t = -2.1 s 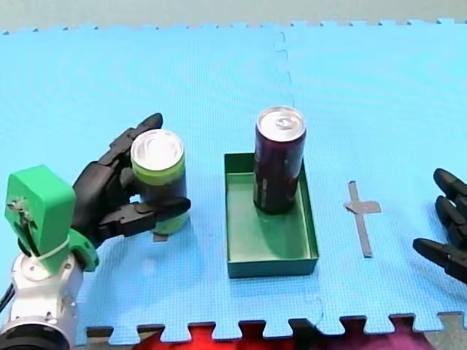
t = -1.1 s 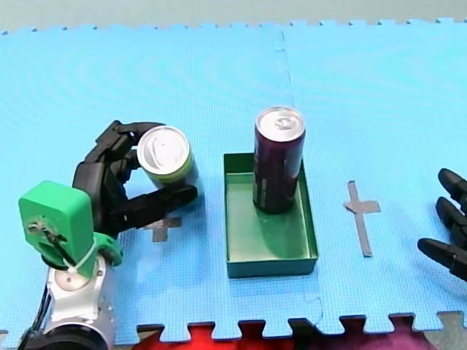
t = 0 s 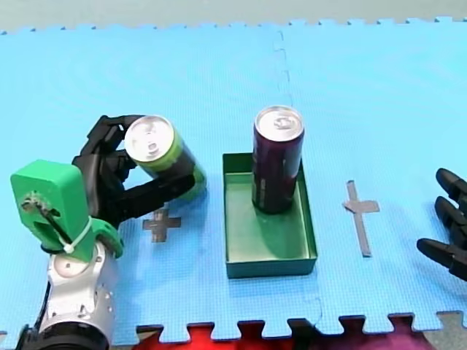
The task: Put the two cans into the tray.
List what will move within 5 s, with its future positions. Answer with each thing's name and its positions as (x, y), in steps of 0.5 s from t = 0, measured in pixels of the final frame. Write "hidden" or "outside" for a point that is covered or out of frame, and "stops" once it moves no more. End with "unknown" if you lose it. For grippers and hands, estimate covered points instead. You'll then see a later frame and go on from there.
green can: (165, 157) (166, 161) (166, 152) (178, 141) (206, 129) (231, 126) (240, 139) (244, 150) (238, 154) (238, 159) (234, 165)
robot's left hand: (173, 154) (173, 158) (175, 150) (177, 144) (203, 135) (240, 131) (254, 147) (253, 154) (245, 155) (243, 163) (237, 171)
robot's right hand: (439, 217) (436, 217) (434, 218) (432, 218) (430, 220) (423, 227) stops

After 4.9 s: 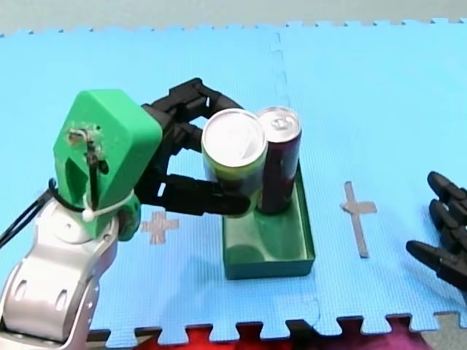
green can: (234, 162) (235, 173) (234, 185) (234, 186) (250, 179) (262, 180) (264, 182) (265, 184) (264, 187) (263, 190) (258, 197)
robot's left hand: (238, 166) (236, 177) (238, 188) (238, 185) (253, 180) (268, 181) (269, 182) (270, 186) (268, 189) (267, 191) (262, 197)
robot's right hand: (420, 228) (420, 228) (420, 230) (418, 230) (417, 231) (417, 230) (421, 229) (426, 229) (428, 228) stops

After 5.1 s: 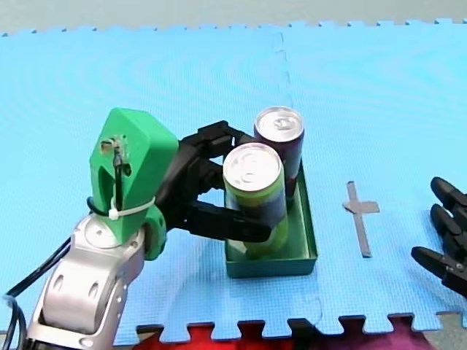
green can: (257, 199) (251, 202) (249, 203) (248, 205) (248, 207) (247, 212) stops
robot's left hand: (261, 198) (256, 201) (252, 201) (251, 204) (252, 206) (252, 212) (250, 216) stops

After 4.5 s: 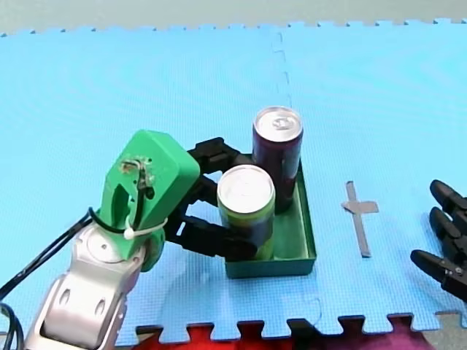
robot's left hand: (248, 215) (248, 218) (238, 193) (232, 188) (223, 189) (197, 196) (172, 188) (150, 171) (110, 160) (106, 157) (97, 168)
robot's right hand: (428, 235) (429, 235) (430, 235) (430, 234) (430, 232) (431, 232) (428, 228) (403, 211) (369, 163) (365, 147) (372, 153)

